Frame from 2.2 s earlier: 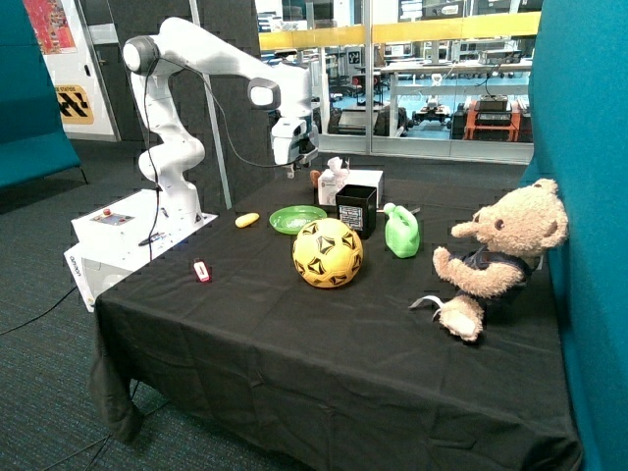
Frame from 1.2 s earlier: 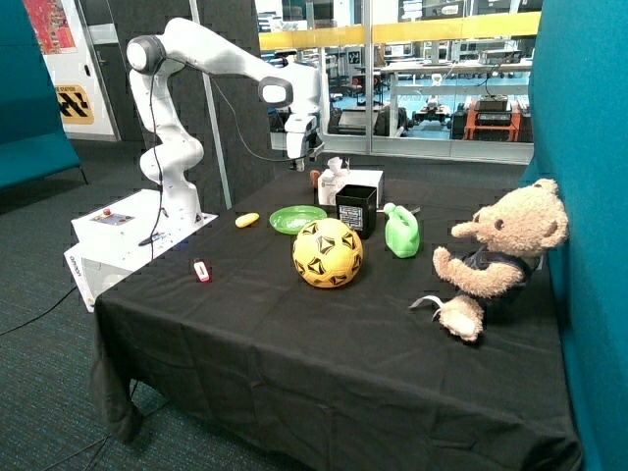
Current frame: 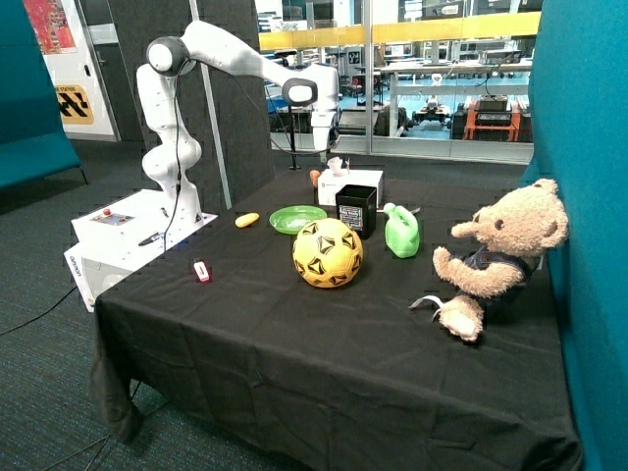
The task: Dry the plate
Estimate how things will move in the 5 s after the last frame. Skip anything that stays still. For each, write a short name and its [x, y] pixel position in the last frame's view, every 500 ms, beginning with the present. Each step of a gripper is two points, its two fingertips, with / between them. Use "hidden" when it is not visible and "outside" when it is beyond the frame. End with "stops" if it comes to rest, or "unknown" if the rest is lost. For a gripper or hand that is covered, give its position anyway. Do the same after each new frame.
gripper: [326, 161]/[329, 154] [330, 164]/[333, 159] [335, 167]/[337, 163] [338, 170]/[340, 164] [338, 175]/[340, 170] [338, 176]/[339, 172] [338, 172]/[338, 172] [337, 169]/[337, 169] [338, 165]/[338, 165] [342, 159]/[342, 159] [340, 154]/[340, 154]

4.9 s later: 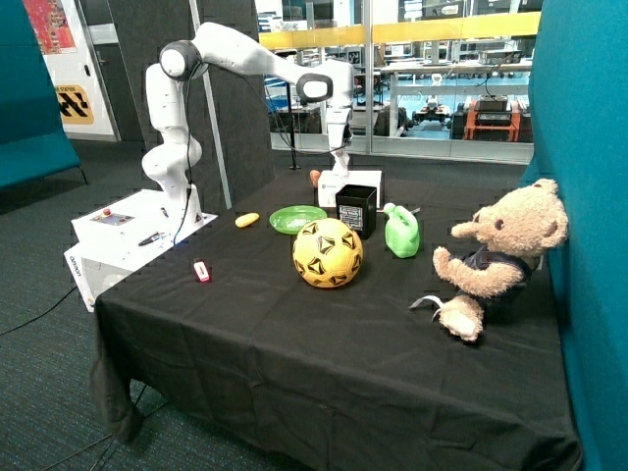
white tissue: [339, 167] [334, 164] [323, 168] [310, 181] [299, 196] [292, 209] [287, 216] [284, 215] [288, 211] [299, 210] [308, 212]
gripper: [340, 155]/[340, 155] [332, 154]/[332, 154] [319, 159]/[319, 159] [306, 172]/[306, 172] [293, 189]/[294, 189] [286, 201]/[286, 201] [282, 208]/[282, 208] [278, 209]/[278, 209] [283, 204]/[283, 204] [295, 203]/[295, 203] [306, 207]/[306, 207]

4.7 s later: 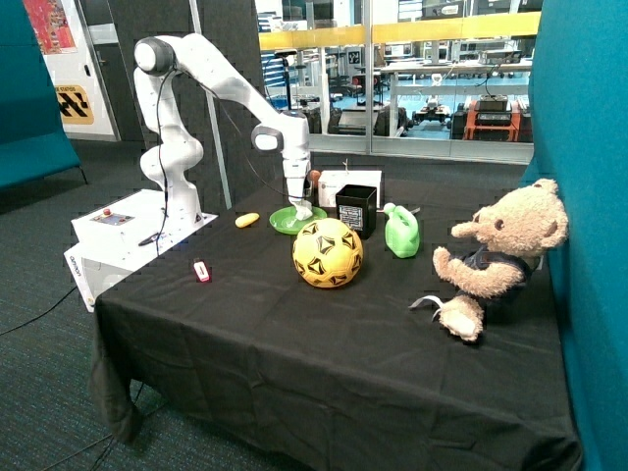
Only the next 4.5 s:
white tissue: [303, 210] [311, 213] [309, 219] [298, 223] [287, 221] [289, 215] [300, 211] [308, 213] [307, 216] [302, 219]
gripper: [301, 205]/[301, 205] [309, 209]/[309, 209] [310, 217]/[310, 217] [295, 222]/[295, 222] [282, 219]/[282, 219] [285, 209]/[285, 209] [296, 207]/[296, 207] [307, 208]/[307, 208] [304, 214]/[304, 213] [293, 216]/[293, 216]

